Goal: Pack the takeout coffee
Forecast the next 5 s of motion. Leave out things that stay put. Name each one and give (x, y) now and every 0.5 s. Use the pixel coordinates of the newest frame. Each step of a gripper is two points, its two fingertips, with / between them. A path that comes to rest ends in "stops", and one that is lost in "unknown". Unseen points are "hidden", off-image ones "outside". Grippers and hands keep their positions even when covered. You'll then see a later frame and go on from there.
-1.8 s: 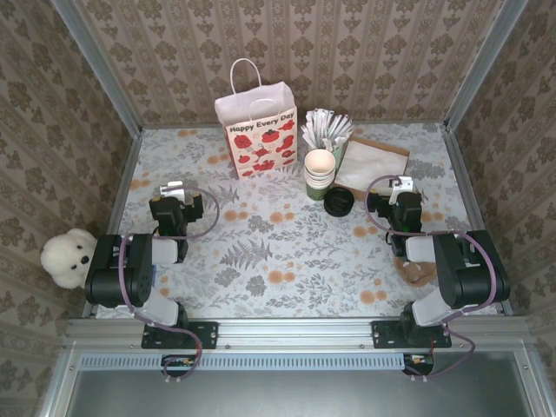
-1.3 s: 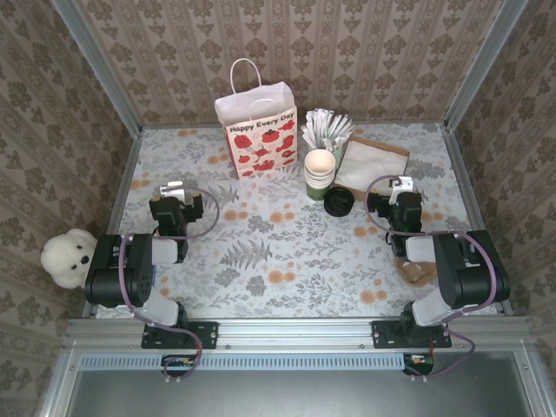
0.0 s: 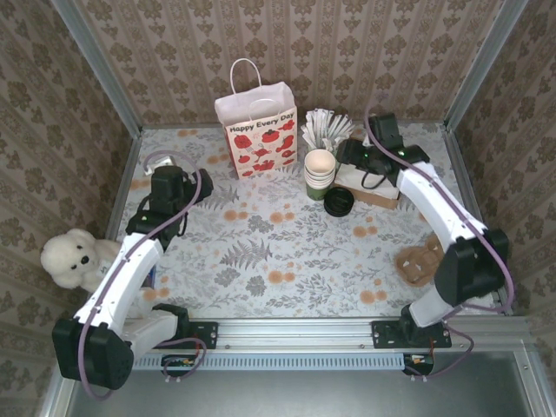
green paper cup: (319, 167) (319, 167) (319, 167) (317, 167) (317, 159) (314, 149) (303, 160) (289, 209) (279, 226) stops
robot's left gripper: (171, 190)/(200, 176) (178, 199)/(206, 183) (180, 203)/(208, 188) (180, 203)/(208, 188) (180, 203)/(207, 188) (181, 203)/(206, 186) (193, 204)/(216, 186) (220, 213)/(243, 197) (218, 227)/(241, 210) (220, 224)/(244, 209) (223, 222)/(247, 208)
robot's right gripper: (342, 153)/(362, 160) (331, 157)/(340, 158) (331, 159)/(337, 160) (332, 160)/(333, 160) (331, 152)/(332, 152) (330, 143)/(331, 143) (322, 155)/(323, 155) (307, 201)/(308, 201) (295, 217)/(296, 217) (295, 217)/(297, 217) (283, 209)/(309, 207)

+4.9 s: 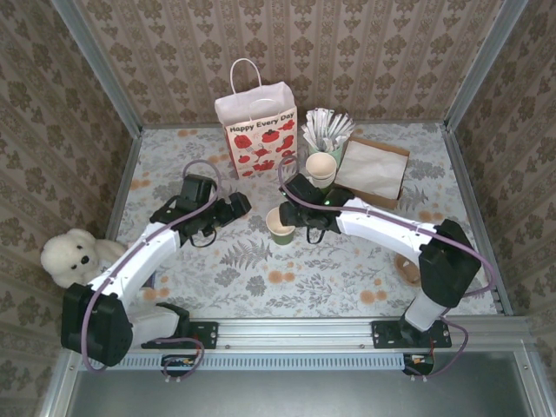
black cup lid: (341, 201) (341, 201) (341, 201) (341, 201) (339, 200) (337, 194) (336, 185) (335, 176) (306, 153) (292, 146) (292, 148)
robot's left gripper: (221, 221)/(246, 207) (228, 218)/(253, 205) (232, 211)/(260, 201) (241, 205)/(272, 202) (240, 208)/(271, 204) (239, 209)/(270, 205) (242, 207)/(273, 203) (255, 166)/(286, 171) (254, 141)/(280, 145) (269, 153)/(293, 154) (276, 156)/(283, 156)
robot's right gripper: (287, 213)/(303, 212) (324, 190)/(355, 196) (350, 197)/(375, 204) (348, 198)/(363, 202) (348, 198)/(355, 200) (351, 197)/(355, 197) (361, 198)/(364, 199) (350, 177)/(352, 177) (319, 153)/(321, 154) (305, 147)/(307, 147) (303, 148)/(304, 148)

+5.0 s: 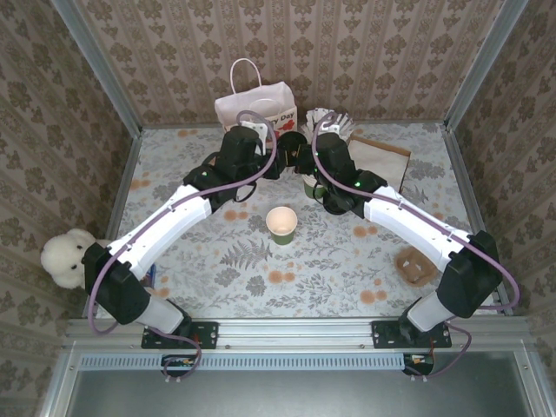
black cup lid: (292, 148) (288, 151) (289, 164) (293, 168) (293, 169) (293, 170) (291, 172) (283, 182) (276, 193) (273, 201) (270, 209)
robot's left gripper: (277, 156)/(283, 156) (272, 151)/(274, 152) (277, 158)/(279, 160) (282, 159)/(283, 161) (284, 158)/(285, 160) (282, 161)/(283, 163) (261, 157)/(274, 183) (223, 141)/(247, 151) (239, 158)/(256, 167) (256, 182)/(263, 203) (259, 187)/(263, 202)
robot's right gripper: (303, 148)/(304, 148) (301, 156)/(322, 149) (293, 160)/(306, 144) (294, 163)/(302, 152) (294, 160)/(297, 155) (292, 162)/(295, 156) (292, 162)/(295, 157) (281, 179)/(280, 173) (275, 196)/(274, 194) (273, 208)/(271, 206) (269, 215)/(267, 212)

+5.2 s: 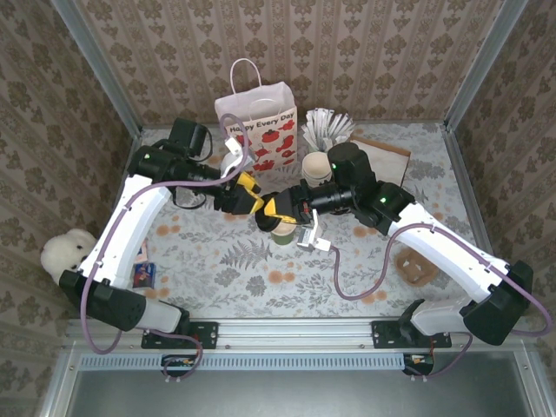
black cup lid: (269, 212) (267, 215) (266, 215) (266, 214) (266, 212) (263, 198) (260, 197) (271, 213) (278, 220) (279, 217) (281, 216)
robot's left gripper: (260, 191)/(263, 204) (260, 196)/(262, 207) (260, 198)/(261, 208) (261, 201)/(261, 206) (261, 202)/(261, 203) (257, 190)/(257, 190) (249, 190)/(249, 190) (258, 216)/(258, 216) (265, 217)/(265, 217) stops
robot's right gripper: (268, 215)/(266, 213) (266, 219)/(264, 217) (265, 218)/(263, 216) (265, 217)/(262, 215) (264, 217)/(262, 215) (273, 215)/(256, 200) (268, 168)/(290, 127) (308, 176)/(337, 181) (297, 211)/(322, 219) (299, 216)/(321, 225) (297, 218)/(318, 228)

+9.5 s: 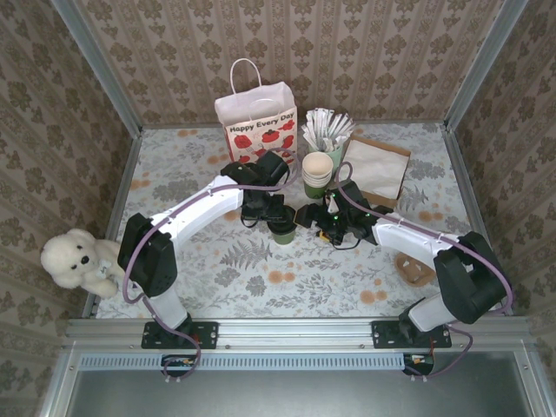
robot's right gripper: (297, 222)/(317, 234) (297, 223)/(317, 236) (296, 223)/(317, 237) (299, 215)/(321, 231) (303, 203)/(323, 219) (297, 215)/(317, 231) (297, 213)/(318, 226) (291, 232)/(311, 234) (285, 232)/(304, 231) stops

